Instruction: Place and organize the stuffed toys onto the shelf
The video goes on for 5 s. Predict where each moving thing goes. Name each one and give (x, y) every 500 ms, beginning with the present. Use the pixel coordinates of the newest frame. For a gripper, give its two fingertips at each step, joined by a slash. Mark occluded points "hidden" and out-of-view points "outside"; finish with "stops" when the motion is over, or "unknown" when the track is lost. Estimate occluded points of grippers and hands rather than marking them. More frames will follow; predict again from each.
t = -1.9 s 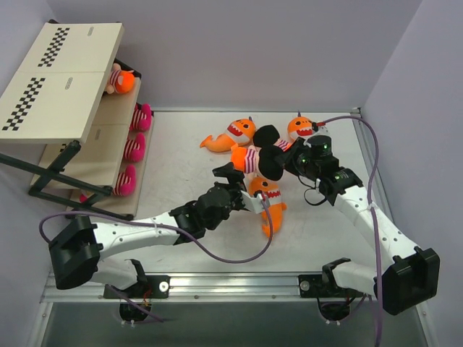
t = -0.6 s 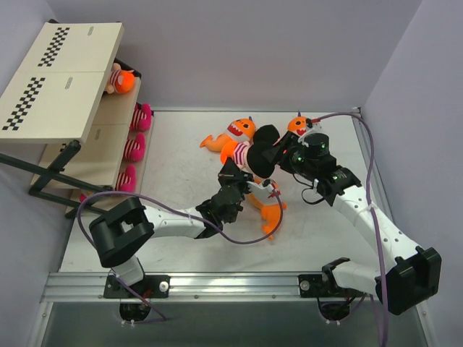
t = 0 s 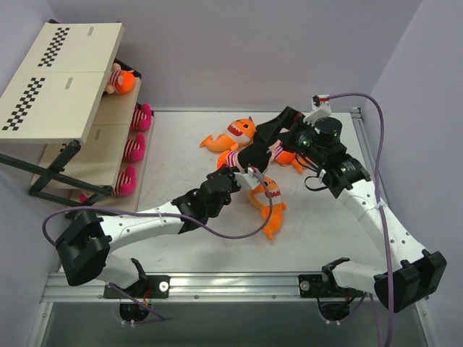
boy doll in striped shirt: (245, 158) (226, 137) (214, 122) (218, 121) (222, 121) (225, 124) (228, 128) (236, 128) (231, 132) (227, 133) (224, 131)
robot's left gripper: (226, 166)/(226, 167) (214, 160)/(215, 161) (213, 146)/(214, 146) (221, 144)/(222, 144) (226, 148)/(226, 148) (230, 150)/(231, 150) (210, 150)/(229, 157) (222, 152)/(243, 175) (237, 151)/(254, 175) (240, 154)/(251, 169) (234, 149)/(247, 165)
robot's right gripper: (258, 127)/(276, 134) (280, 122)/(296, 130) (246, 147)/(260, 151) (241, 143)/(251, 141) (238, 135)/(245, 129) (239, 133)/(239, 132) (243, 135)/(244, 135) (251, 134)/(251, 134) (246, 139)/(246, 139) (242, 141)/(242, 141) (239, 139)/(239, 139)

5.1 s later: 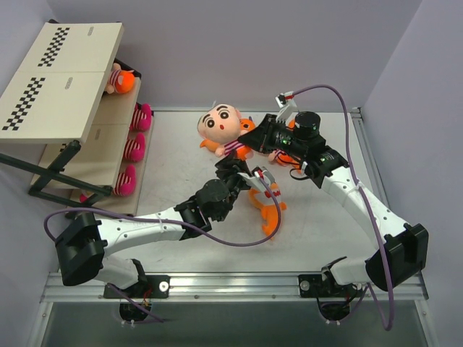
boy doll in striped shirt: (224, 130) (219, 132) (202, 131) (162, 113) (122, 108) (113, 107) (106, 106) (100, 106) stops
robot's left gripper: (235, 150)/(244, 159) (233, 156)/(233, 156) (218, 155)/(218, 155) (180, 123)/(180, 124) (139, 115)/(139, 115) (124, 112)/(124, 112) (122, 110)/(123, 110) (114, 109)/(116, 109) (111, 106)/(118, 109) (105, 103)/(123, 111) (102, 100)/(126, 110)
robot's right gripper: (238, 139)/(239, 139) (235, 140)/(238, 140) (255, 118)/(271, 119) (268, 125)/(286, 125) (268, 135)/(287, 134) (266, 147)/(284, 146) (267, 150)/(285, 148) (266, 152)/(284, 150) stops

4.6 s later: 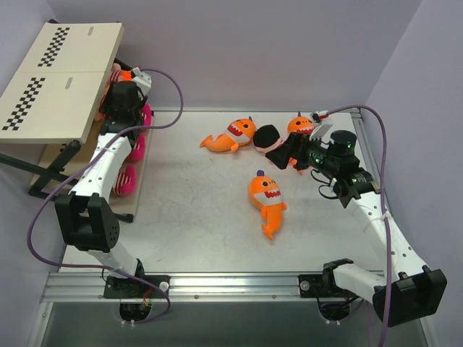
boy doll in striped shirt: (273, 143) (273, 143) (273, 143) (273, 143) (273, 143) (273, 143) (274, 142) (275, 142) (276, 136) (269, 124) (247, 130)
robot's left gripper: (104, 103)/(123, 111) (102, 99)/(126, 110) (110, 95)/(134, 107) (138, 92)/(167, 104) (154, 128)/(181, 140) (175, 162)/(197, 174) (172, 164)/(195, 176) (170, 164)/(193, 176) (170, 164)/(193, 177) (168, 164)/(191, 177) (173, 166)/(195, 183)
robot's right gripper: (266, 154)/(284, 152) (266, 155)/(284, 153) (266, 155)/(284, 153) (273, 156)/(293, 156) (282, 151)/(304, 153) (264, 154)/(287, 148) (253, 151)/(270, 139) (265, 146)/(267, 143) (268, 143)/(268, 142) (264, 120)/(265, 120) (249, 128)/(249, 128)

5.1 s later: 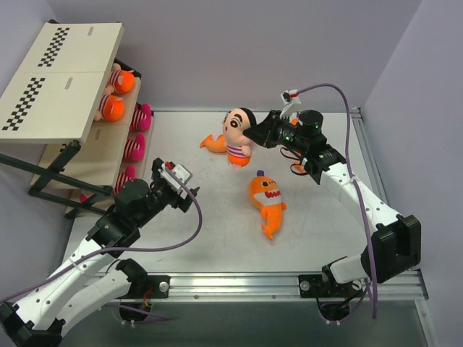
boy doll in striped shirt: (239, 135) (226, 139) (220, 145) (213, 149) (212, 148) (212, 151) (215, 156) (208, 149) (173, 123) (123, 135) (112, 136)
robot's left gripper: (179, 168)/(200, 187) (194, 173)/(211, 199) (204, 165)/(218, 192) (211, 169)/(221, 190) (212, 173)/(216, 181) (212, 179)/(212, 179) (212, 184)/(212, 184) (209, 172)/(209, 172) (187, 141)/(187, 141) (139, 145)/(139, 145) (110, 149)/(110, 149)
robot's right gripper: (244, 132)/(245, 132) (234, 136)/(234, 136) (229, 141)/(229, 141) (222, 145)/(223, 145) (221, 146)/(221, 146) (220, 148)/(221, 149) (238, 136)/(247, 139) (271, 133)/(293, 130) (278, 152)/(301, 148) (280, 157)/(303, 153) (279, 164)/(302, 158)

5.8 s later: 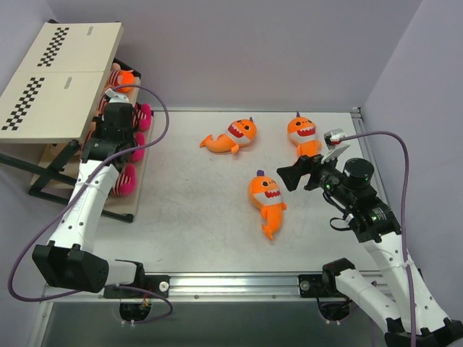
boy doll in striped shirt: (94, 137) (88, 137) (85, 137) (84, 137) (85, 136) (86, 136) (87, 136) (90, 137) stops
robot's left gripper: (97, 142)/(98, 142) (96, 136)/(99, 137) (93, 137)/(99, 137) (95, 135)/(99, 135) (98, 134)/(104, 135) (98, 134)/(109, 135) (96, 133)/(118, 135) (98, 132)/(122, 136) (99, 131)/(126, 138) (101, 129)/(127, 140) (109, 124)/(132, 138)
robot's right gripper: (278, 169)/(300, 162) (276, 171)/(297, 164) (275, 171)/(297, 164) (275, 171)/(297, 164) (275, 172)/(296, 164) (274, 172)/(296, 165) (274, 173)/(295, 166) (273, 173)/(294, 166) (272, 176)/(293, 169) stops

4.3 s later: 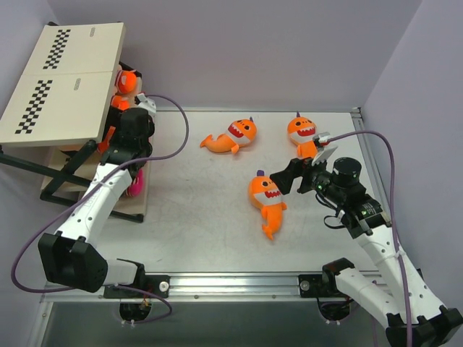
orange plush shark: (268, 202) (268, 202) (268, 202) (268, 202) (268, 202) (268, 202) (258, 204) (253, 201) (249, 186) (242, 177) (242, 178)
robot's left gripper: (100, 129)/(126, 139) (105, 126)/(129, 139) (123, 120)/(145, 135) (152, 114)/(181, 127) (172, 154)/(198, 167) (177, 168)/(201, 181) (177, 169)/(201, 183) (182, 171)/(204, 186) (192, 173)/(212, 191) (219, 185)/(232, 212) (238, 188)/(249, 215)
robot's right gripper: (271, 176)/(291, 169) (270, 176)/(290, 169) (270, 176)/(290, 169) (276, 176)/(298, 172) (270, 183)/(293, 181) (266, 193)/(286, 196) (255, 197)/(273, 200) (246, 196)/(256, 197) (246, 181)/(249, 181) (239, 171)/(242, 171) (238, 174)/(242, 174)

